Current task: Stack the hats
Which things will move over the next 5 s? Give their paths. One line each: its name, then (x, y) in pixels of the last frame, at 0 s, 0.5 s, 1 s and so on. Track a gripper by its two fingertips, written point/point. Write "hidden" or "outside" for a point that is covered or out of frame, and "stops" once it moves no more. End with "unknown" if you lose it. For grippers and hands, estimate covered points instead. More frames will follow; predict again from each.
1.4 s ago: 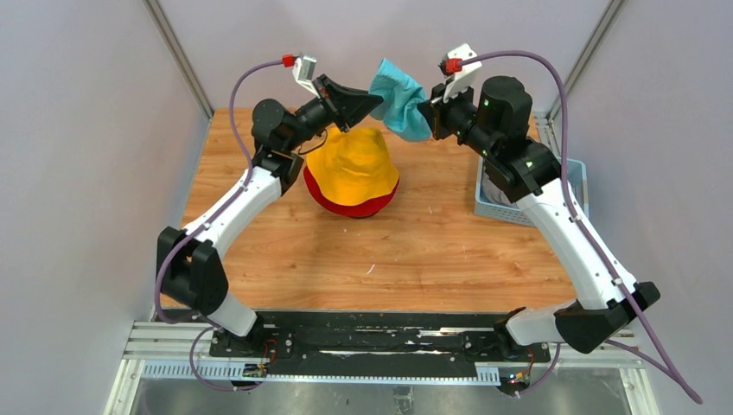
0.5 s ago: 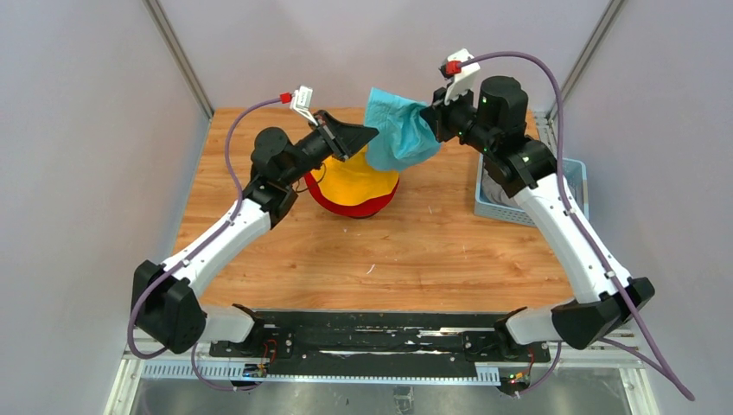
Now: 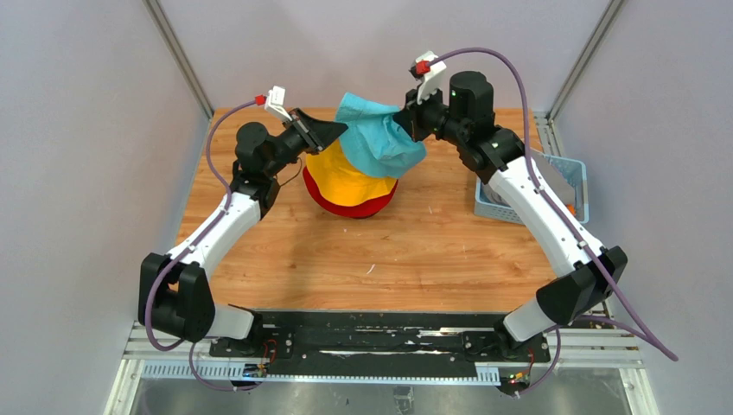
teal bucket hat: (379, 136) (368, 140) (358, 143) (353, 141) (348, 131) (346, 127) (347, 126) (347, 127) (347, 127) (353, 121) (362, 94)
robot's left gripper: (345, 124)/(345, 124) (320, 142)/(320, 142) (318, 152)/(318, 152) (319, 142)/(319, 142) (317, 129)/(318, 129) (326, 119)/(326, 119) (330, 111)/(330, 111) (331, 112)/(331, 112) (331, 113)/(331, 113) (330, 108)/(330, 108) (331, 69)/(331, 69)
robot's right gripper: (395, 116)/(396, 115) (380, 124)/(403, 107) (388, 130)/(413, 114) (391, 133)/(417, 118) (407, 155)/(430, 146) (389, 158)/(403, 151) (385, 162)/(396, 156) (377, 147)/(385, 143) (368, 132)/(369, 132) (379, 116)/(379, 116) (386, 98)/(387, 97)

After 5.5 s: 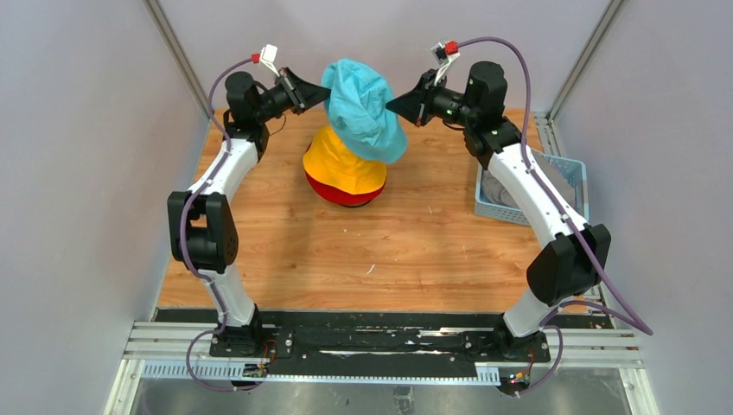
teal bucket hat: (364, 111) (362, 106) (361, 101) (363, 94) (373, 84) (382, 74) (386, 61) (382, 82) (387, 75) (392, 66) (384, 72)
robot's left gripper: (333, 91)/(333, 91) (322, 109)/(322, 109) (324, 99)/(324, 99) (327, 94)/(327, 94) (344, 76)/(344, 76) (360, 47)/(360, 47) (366, 32)/(366, 32) (367, 64)/(367, 64) (371, 53)/(371, 53) stops
robot's right gripper: (387, 104)/(387, 104) (384, 99)/(384, 99) (389, 78)/(390, 78) (388, 84)/(388, 83) (387, 90)/(401, 85) (425, 80)/(445, 77) (412, 96)/(433, 86) (408, 114)/(430, 103) (386, 120)/(407, 106) (376, 117)/(395, 104) (402, 96)/(402, 95)

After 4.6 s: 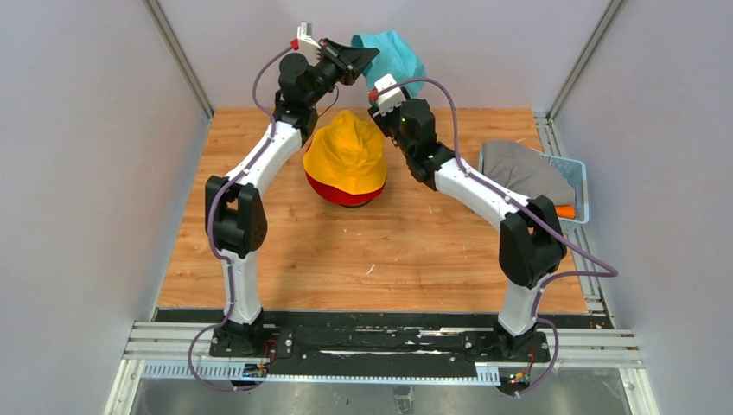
teal bucket hat: (393, 64) (381, 75) (368, 86) (363, 82) (359, 79) (359, 83) (363, 92) (360, 98) (355, 123) (347, 144) (341, 147)
robot's left gripper: (377, 49)/(377, 49) (370, 53)/(370, 52) (347, 65)/(347, 65) (342, 57)/(342, 57) (341, 61)/(341, 61) (342, 63)/(342, 63) (338, 79)/(338, 79) (334, 102)/(334, 102) (325, 138)/(325, 138) (315, 159)/(315, 159) (308, 153)/(308, 153)
robot's right gripper: (382, 110)/(397, 101) (403, 95)/(404, 95) (401, 94)/(401, 94) (386, 99)/(387, 98) (374, 102)/(375, 102) (372, 102)/(372, 102) (386, 108)/(387, 108) (384, 121)/(385, 120) (371, 149)/(372, 148) (367, 177)/(367, 177) (358, 184)/(358, 183)

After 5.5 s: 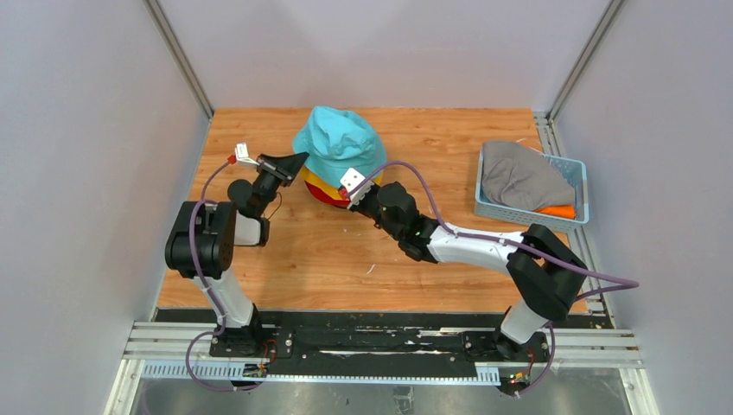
grey bucket hat: (525, 178) (525, 178) (525, 178) (525, 178) (525, 178) (524, 177) (517, 159) (483, 119) (417, 97) (365, 86) (333, 110)
robot's left gripper: (306, 152)/(306, 152) (301, 161)/(303, 160) (299, 183)/(303, 180) (273, 161)/(283, 159) (271, 153)/(300, 150) (278, 153)/(306, 151) (294, 150)/(316, 151) (326, 143)/(348, 149) (317, 146)/(341, 153) (266, 153)/(298, 153) (245, 163)/(280, 158)
robot's right gripper: (355, 184)/(356, 184) (371, 175)/(377, 169) (430, 144)/(457, 135) (492, 146)/(519, 149) (489, 181)/(510, 186) (499, 190)/(509, 193) (520, 155)/(520, 156) (489, 104)/(490, 104) (424, 82)/(425, 82) (376, 67)/(376, 67) (347, 90)/(347, 89)

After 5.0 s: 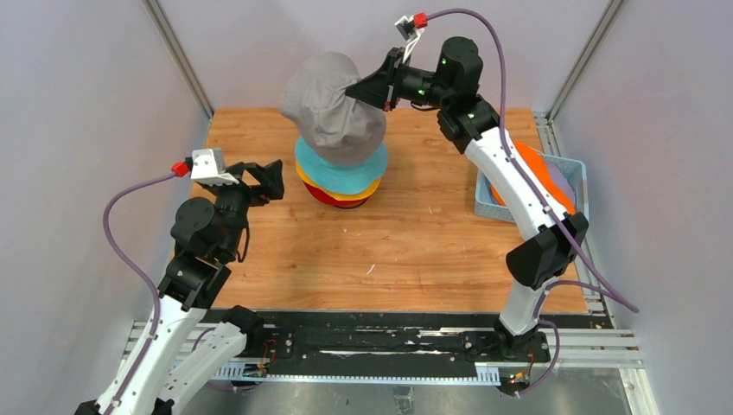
grey bucket hat: (333, 109) (334, 120) (342, 137) (345, 144) stops
robot's left gripper: (245, 163)/(280, 158) (243, 165)/(279, 160) (246, 164)/(281, 160) (260, 161)/(296, 155) (273, 128)/(308, 121) (285, 100)/(320, 94) (285, 106)/(317, 99) (262, 94)/(293, 86) (305, 111)/(330, 110) (325, 134)/(348, 134) (328, 137)/(351, 138)
robot's right gripper: (347, 90)/(347, 89) (342, 99)/(342, 99) (347, 99)/(348, 99) (360, 88)/(373, 85) (385, 98)/(398, 94) (361, 122)/(375, 116) (365, 132)/(381, 127) (417, 108)/(441, 105) (480, 168)/(501, 172) (487, 187)/(504, 189) (497, 165)/(520, 170)

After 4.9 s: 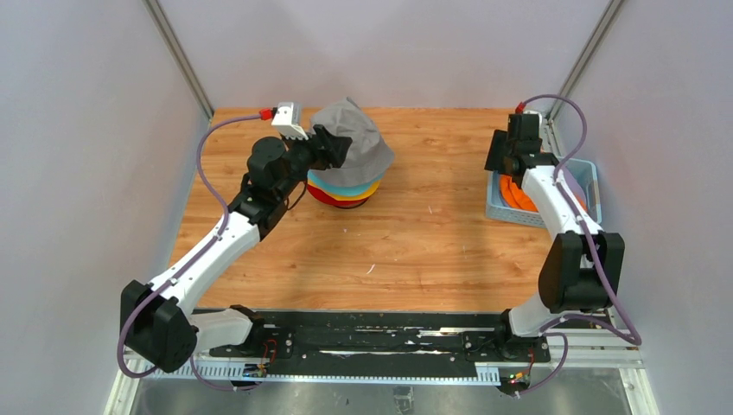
orange bucket hat: (539, 186) (536, 183) (533, 177) (536, 140) (471, 101) (383, 92) (354, 105) (346, 116) (344, 118) (346, 122) (347, 116)
robot's left gripper: (327, 137)/(350, 137) (324, 134)/(347, 136) (323, 134)/(346, 136) (323, 137)/(346, 138) (311, 135)/(336, 137) (273, 140)/(301, 138) (260, 150)/(289, 146) (257, 158)/(286, 153) (257, 159)/(287, 154) (268, 158)/(297, 153) (269, 146)/(295, 138)
robot's right gripper: (494, 165)/(517, 169) (509, 188)/(529, 194) (521, 198)/(523, 199) (550, 132)/(550, 132) (488, 84)/(488, 84) (404, 66)/(404, 65) (366, 74)/(366, 73) (343, 85)/(343, 84) (335, 88)/(336, 87) (328, 104)/(341, 95) (352, 88)/(372, 72)

